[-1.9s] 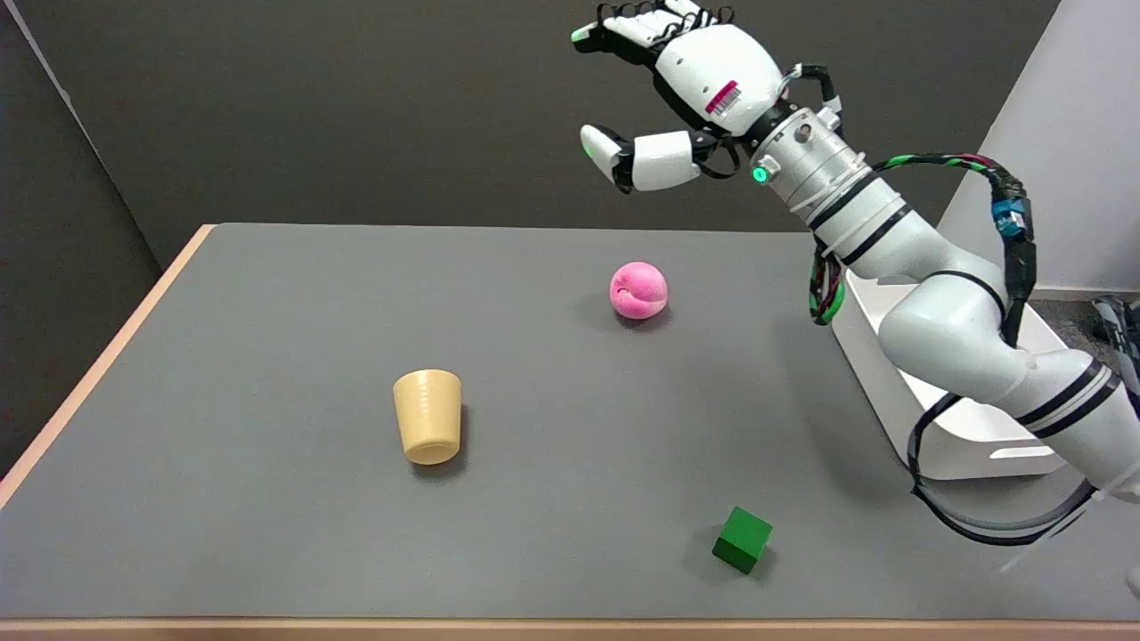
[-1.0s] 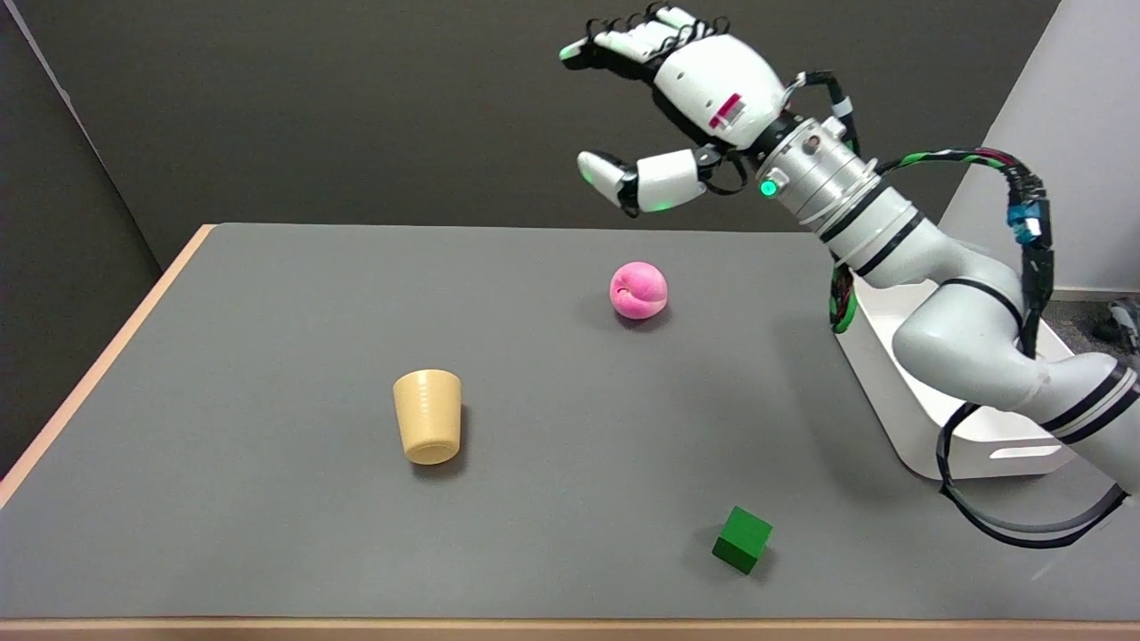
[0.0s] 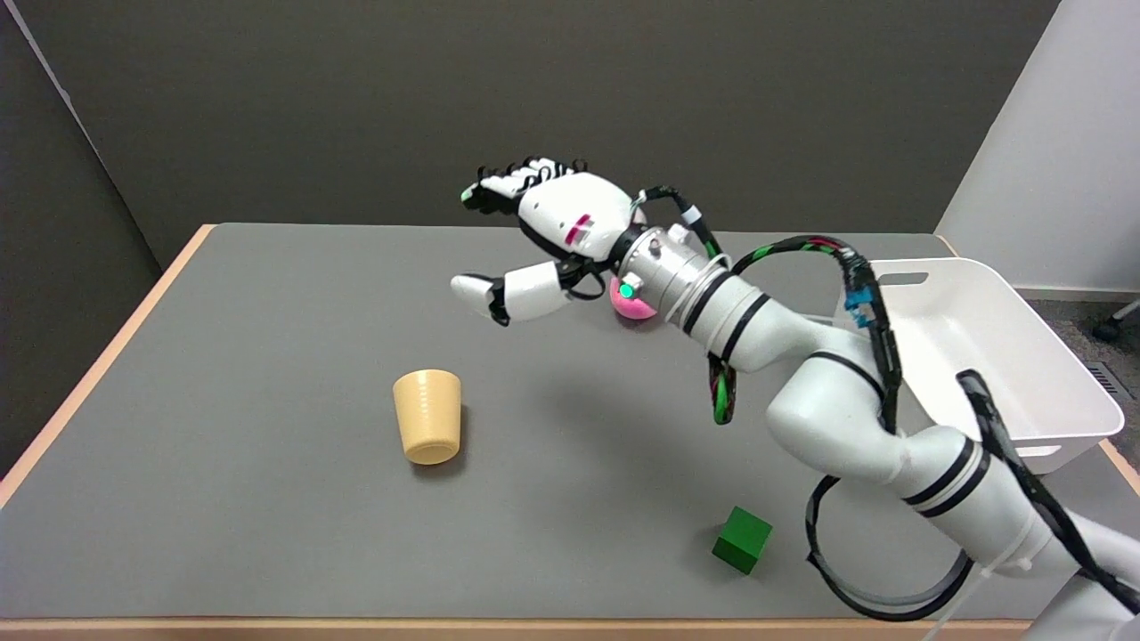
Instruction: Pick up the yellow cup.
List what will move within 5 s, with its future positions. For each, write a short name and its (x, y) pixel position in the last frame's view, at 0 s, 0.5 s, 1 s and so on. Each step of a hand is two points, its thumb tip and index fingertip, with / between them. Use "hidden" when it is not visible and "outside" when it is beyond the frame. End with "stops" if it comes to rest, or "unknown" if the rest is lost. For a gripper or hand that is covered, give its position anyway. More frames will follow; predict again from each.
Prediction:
robot hand: (452, 283)/(463, 198) (456, 292)/(482, 217) (466, 283)/(503, 212) (420, 274)/(433, 205) (434, 287)/(438, 227) (448, 300)/(444, 249) (449, 317)/(439, 272) (435, 343)/(427, 300) (422, 377)/(417, 338) (410, 388)/(406, 347) (411, 392)/(410, 353)

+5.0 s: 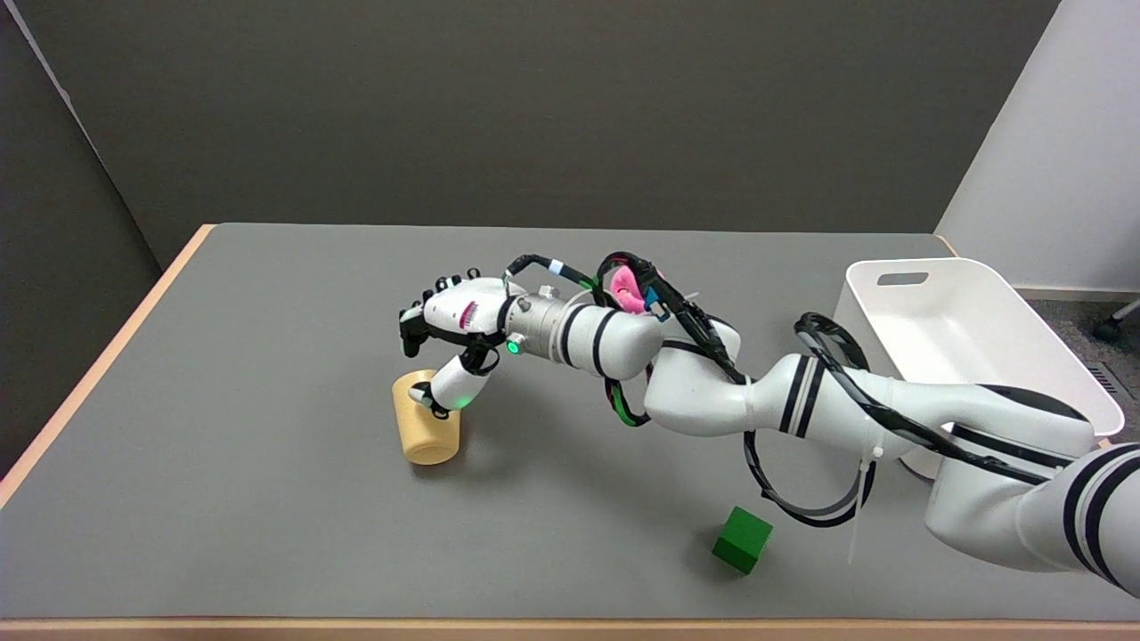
yellow cup: (427, 417) (426, 417) (406, 420) (362, 388) (358, 384) (355, 381) (355, 380) (365, 395) (366, 401) (356, 392) (347, 385)
robot hand: (411, 392)/(410, 353) (417, 399)/(429, 365) (435, 385)/(442, 374) (435, 379)/(442, 374) (419, 385)/(425, 364) (404, 391)/(407, 354) (391, 396)/(395, 348) (388, 402)/(400, 363) (393, 404)/(407, 376) (408, 400)/(418, 386) (412, 398)/(420, 385)

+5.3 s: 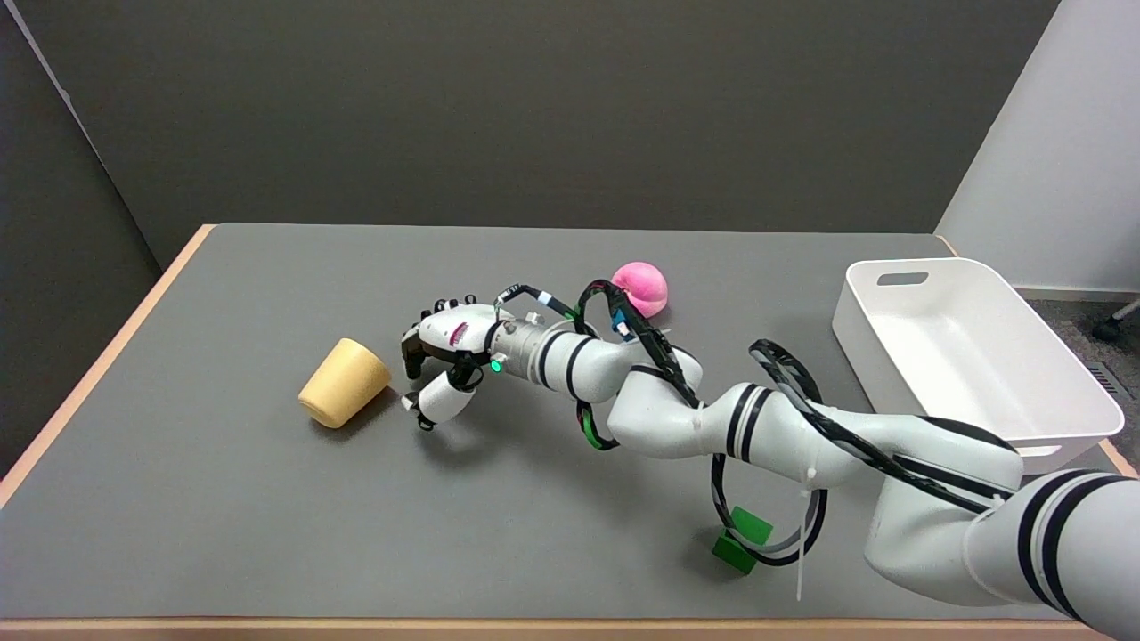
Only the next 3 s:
yellow cup: (344, 383) (354, 390) (365, 399) (370, 400) (368, 400) (375, 385) (385, 363)
robot hand: (404, 399)/(413, 376) (390, 406)/(395, 358) (386, 415)/(401, 371) (395, 418)/(403, 375) (402, 420)/(403, 375) (404, 403)/(404, 360) (408, 379)/(406, 340)

